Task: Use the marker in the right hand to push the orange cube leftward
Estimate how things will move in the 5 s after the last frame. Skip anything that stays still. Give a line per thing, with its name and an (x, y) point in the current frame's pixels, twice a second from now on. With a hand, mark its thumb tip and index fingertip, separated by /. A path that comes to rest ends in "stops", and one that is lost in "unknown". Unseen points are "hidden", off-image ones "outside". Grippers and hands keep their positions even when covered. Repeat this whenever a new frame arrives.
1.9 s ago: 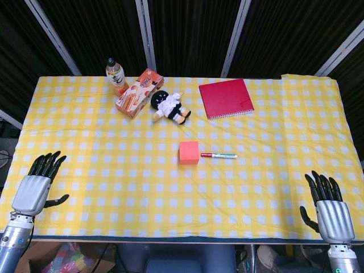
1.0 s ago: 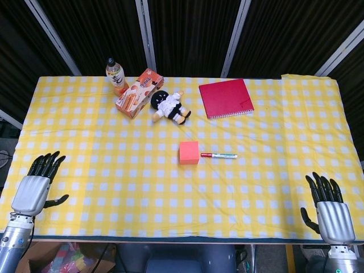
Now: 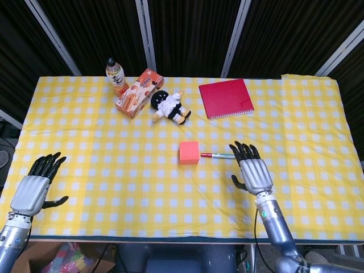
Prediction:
orange cube: (189, 153) (189, 153) (189, 153) (189, 153) (189, 153) (189, 153) (189, 153) (188, 153) (180, 154) (170, 155) (169, 155)
white marker with red cap: (219, 156) (219, 156) (219, 156) (219, 156) (219, 157) (219, 156) (223, 153) (222, 152) (207, 154) (198, 155) (206, 155)
right robot hand: (233, 175)/(230, 145) (213, 164)/(209, 138) (214, 162)/(212, 142) (214, 161)/(213, 145) (213, 159)/(213, 150) (212, 158)/(213, 151) (216, 155)/(216, 148) (215, 154)/(216, 148) (201, 157)/(201, 151) (192, 158)/(193, 151) (200, 156)/(200, 151)

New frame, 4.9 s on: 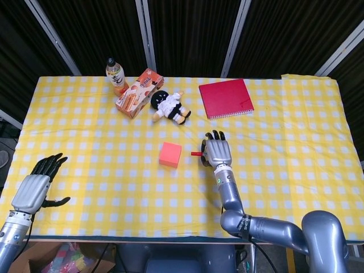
orange cube: (170, 155) (164, 156) (150, 160) (147, 162) (147, 162) (147, 162) (145, 163) (137, 166) (130, 169) stops
white marker with red cap: (209, 155) (195, 154) (179, 161) (184, 160) (188, 157) (185, 154) (178, 157) (165, 166) (155, 173) (168, 165) (214, 153)
right robot hand: (202, 156)/(203, 151) (189, 157)/(189, 151) (172, 163)/(172, 157) (177, 163)/(177, 157) (181, 160)/(181, 154) (179, 157)/(178, 151) (172, 160)/(171, 154) (159, 170)/(158, 164) (150, 177)/(148, 170) (163, 168)/(161, 162) (207, 157)/(207, 150)

